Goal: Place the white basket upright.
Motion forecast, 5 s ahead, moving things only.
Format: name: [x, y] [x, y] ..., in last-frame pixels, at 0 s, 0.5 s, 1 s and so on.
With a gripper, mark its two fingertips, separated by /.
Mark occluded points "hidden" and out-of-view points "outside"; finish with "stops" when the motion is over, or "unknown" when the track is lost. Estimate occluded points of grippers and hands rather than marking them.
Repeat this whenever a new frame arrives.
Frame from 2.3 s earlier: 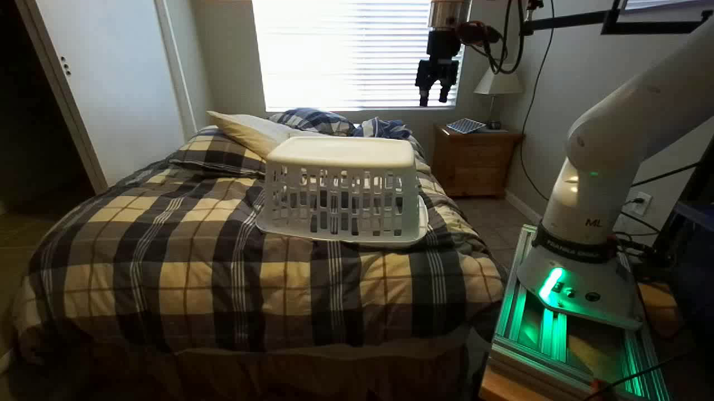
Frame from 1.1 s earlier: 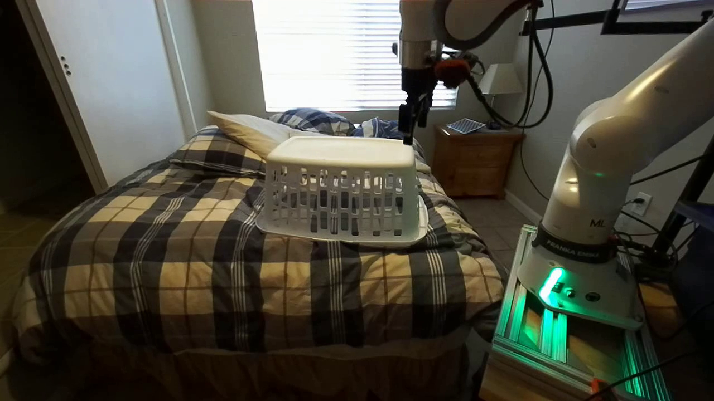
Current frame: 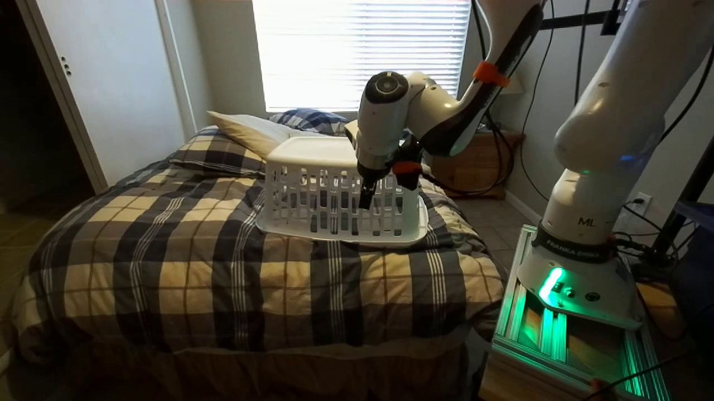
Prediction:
white laundry basket: [343, 189] [343, 189] [343, 189] [343, 189] [343, 189] [343, 189] [343, 187] [343, 185] [344, 180] [344, 173] [344, 166]
gripper: [371, 180]/[364, 207] [367, 202]/[362, 228] [366, 204]/[362, 230] [362, 213]/[359, 240] [357, 219]/[354, 245] [355, 227]/[352, 253] [354, 227]/[352, 245] [354, 227]/[352, 238] [355, 213]/[352, 236] [357, 197]/[353, 222] [358, 185]/[352, 209]

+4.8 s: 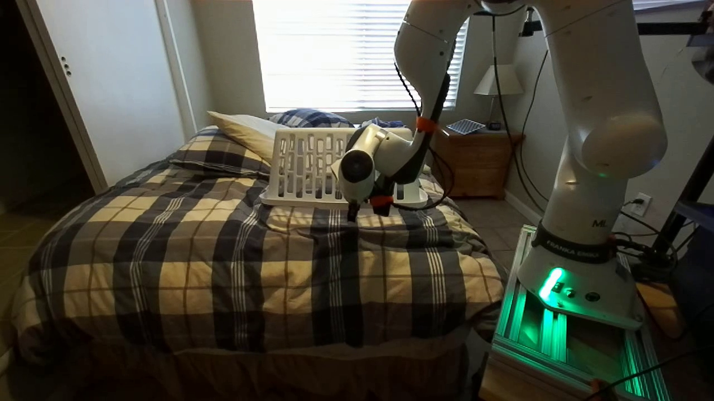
white laundry basket: [344, 168] [344, 162] [344, 155] [345, 149] [346, 147] [351, 149] [358, 152] [361, 154] [370, 148] [381, 142] [380, 143]
gripper: [358, 190]/[352, 214] [358, 174]/[352, 199] [359, 169]/[354, 182] [358, 163]/[354, 173] [358, 141]/[353, 151] [359, 120]/[354, 130] [370, 118]/[363, 131] [385, 105]/[373, 127] [391, 100]/[380, 124] stops

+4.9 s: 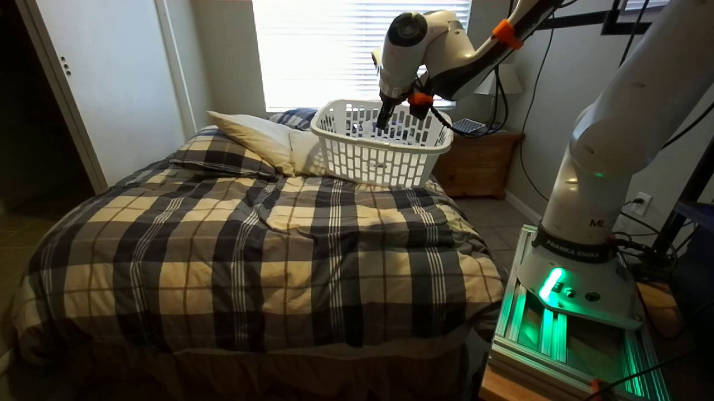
white laundry basket: [380, 143] [380, 143] [380, 143] [380, 143] [380, 143] [380, 143] [376, 145] [369, 154] [361, 165] stops
gripper: [392, 100]/[382, 124] [392, 101]/[382, 125] [399, 105]/[389, 126] [400, 123]/[391, 141] [393, 136]/[385, 153] [392, 145]/[386, 159] [381, 155]/[379, 160] [369, 158]/[369, 159] [368, 165]/[368, 166] [371, 158]/[372, 163] [367, 113]/[368, 127]

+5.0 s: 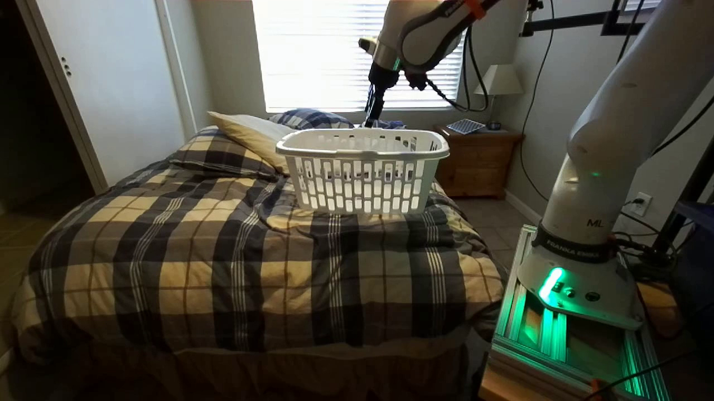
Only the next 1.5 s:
gripper: [367, 113]/[368, 127] [375, 61]/[366, 77] [396, 31]/[377, 41] [400, 27]/[378, 35]

